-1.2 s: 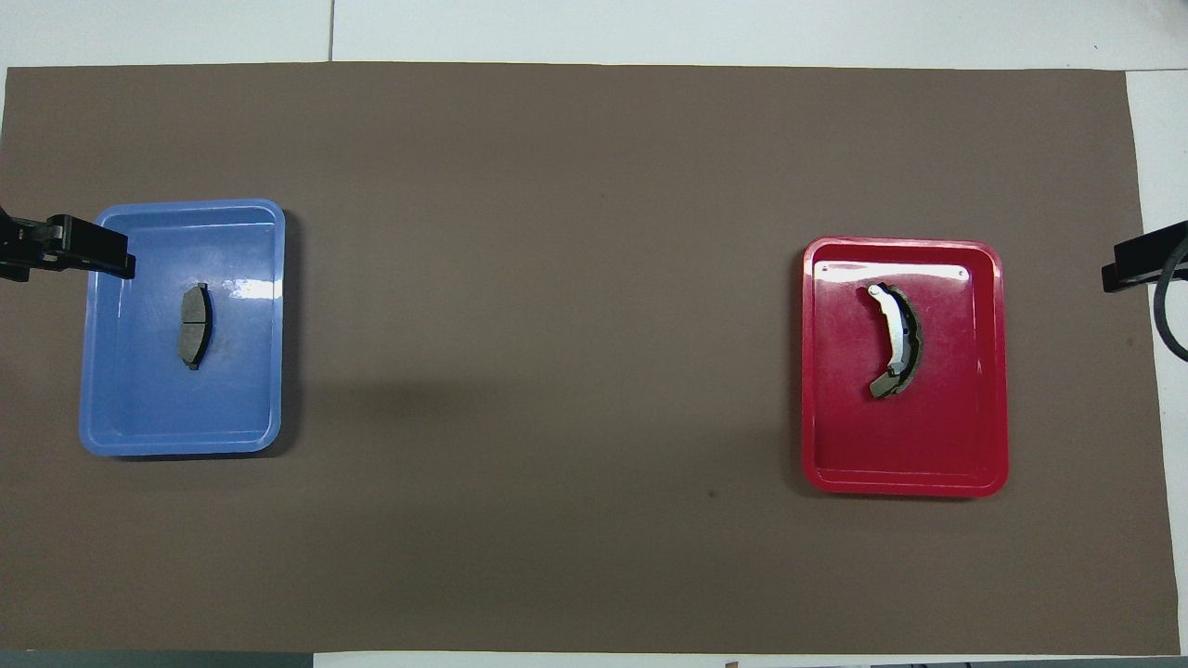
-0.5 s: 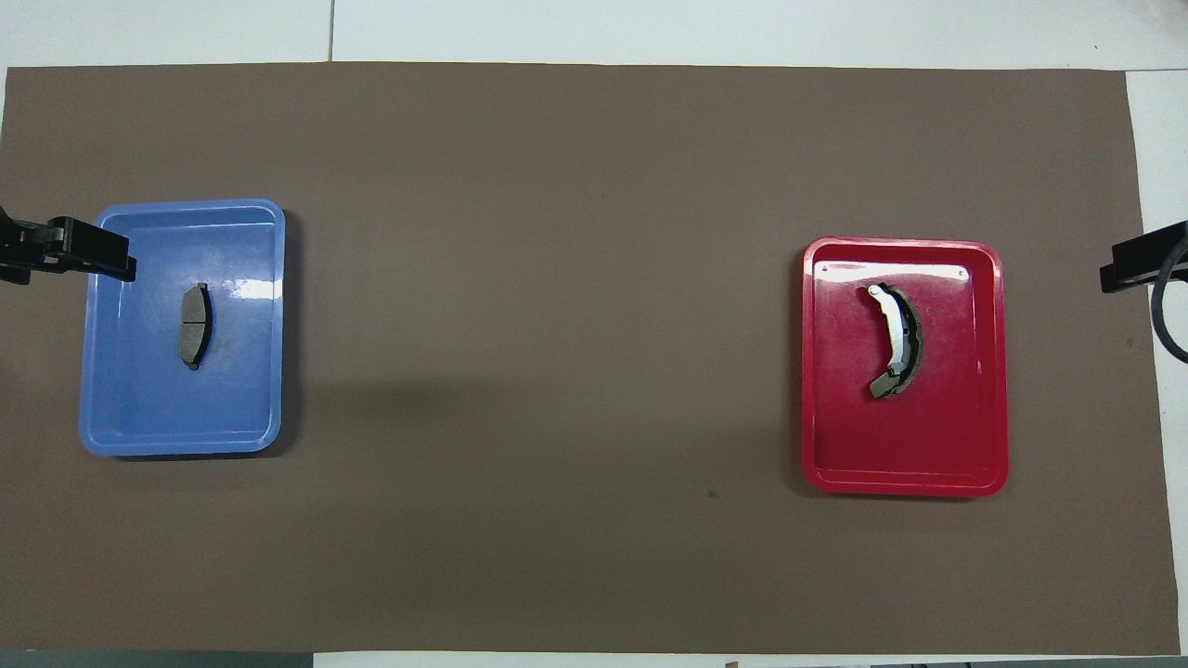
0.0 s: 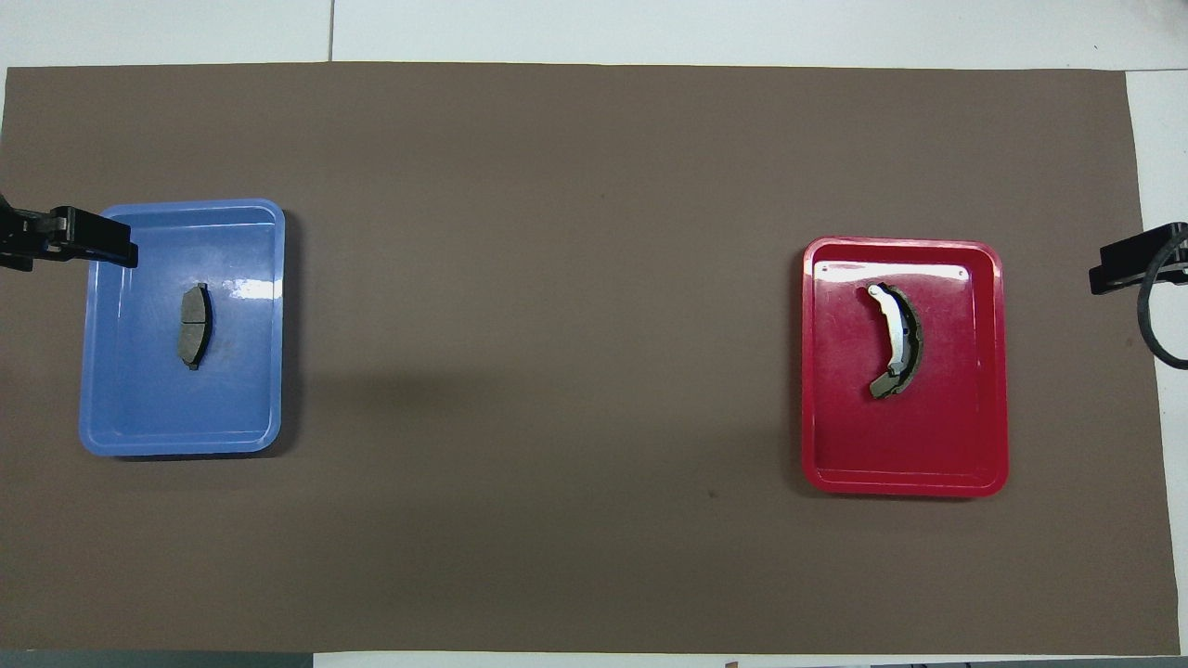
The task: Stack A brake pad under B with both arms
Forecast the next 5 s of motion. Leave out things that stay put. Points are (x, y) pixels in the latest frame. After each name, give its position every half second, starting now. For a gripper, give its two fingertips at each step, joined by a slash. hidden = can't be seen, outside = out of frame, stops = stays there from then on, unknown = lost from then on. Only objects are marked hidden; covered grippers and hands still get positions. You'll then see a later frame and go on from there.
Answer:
small dark brake pad: (195, 325) (195, 325) (195, 325) (195, 325) (194, 325) (189, 321) (221, 309) (351, 307) (489, 334) (523, 343) (523, 343)
curved silver and dark brake shoe: (897, 340) (897, 340) (897, 340) (897, 340) (897, 340) (897, 340) (903, 319) (911, 277) (905, 267) (891, 263) (824, 266)
robot's left gripper: (118, 254)/(17, 258) (155, 257)/(66, 255) (183, 270)/(110, 266) (200, 292)/(135, 286) (216, 313)/(159, 309) (197, 312)/(170, 312) (200, 292)/(172, 293) (367, 287)/(338, 292) (515, 317)/(489, 321) (535, 326)/(507, 330) (528, 300)/(464, 311)
robot's right gripper: outside/(1101, 280) (1185, 278)/(1080, 278) (1008, 312)/(928, 314) (931, 333)/(866, 335) (930, 336)/(874, 338) (921, 344)/(882, 345) (919, 335)/(890, 336) (932, 275)/(898, 278) (928, 270)/(894, 272) (925, 267)/(891, 270) (856, 268)/(821, 272)

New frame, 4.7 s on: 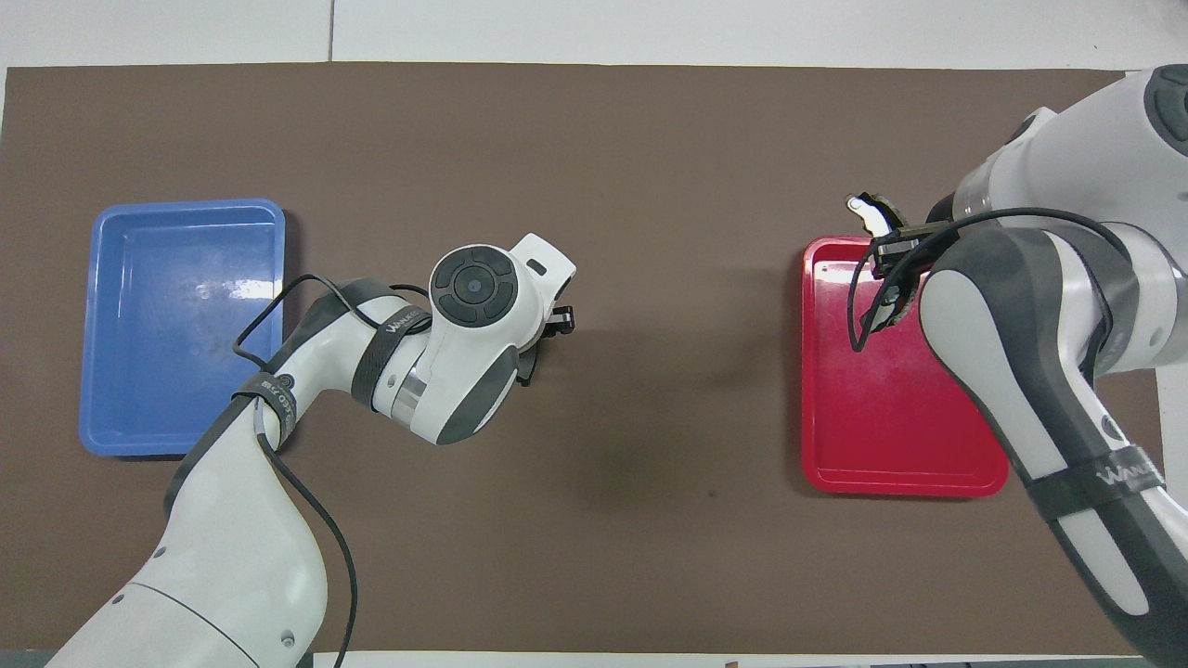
curved silver and dark brake shoe: (884, 262) (788, 270) (633, 302) (558, 324) (535, 337) (528, 347) stops
robot's left gripper: (542, 324)/(498, 330) (486, 283)/(419, 294) (296, 262)/(218, 266) (112, 270)/(19, 271) (68, 277)/outside (78, 297)/outside stops
robot's right gripper: (910, 265)/(876, 269) (811, 272)/(776, 275) (648, 308)/(614, 307) (557, 339)/(528, 339) (554, 342)/(525, 342) (548, 350)/(519, 351) (565, 331)/(504, 331) (872, 248)/(787, 235) (1163, 306)/(1061, 298) outside/(1089, 307) outside/(1098, 302)

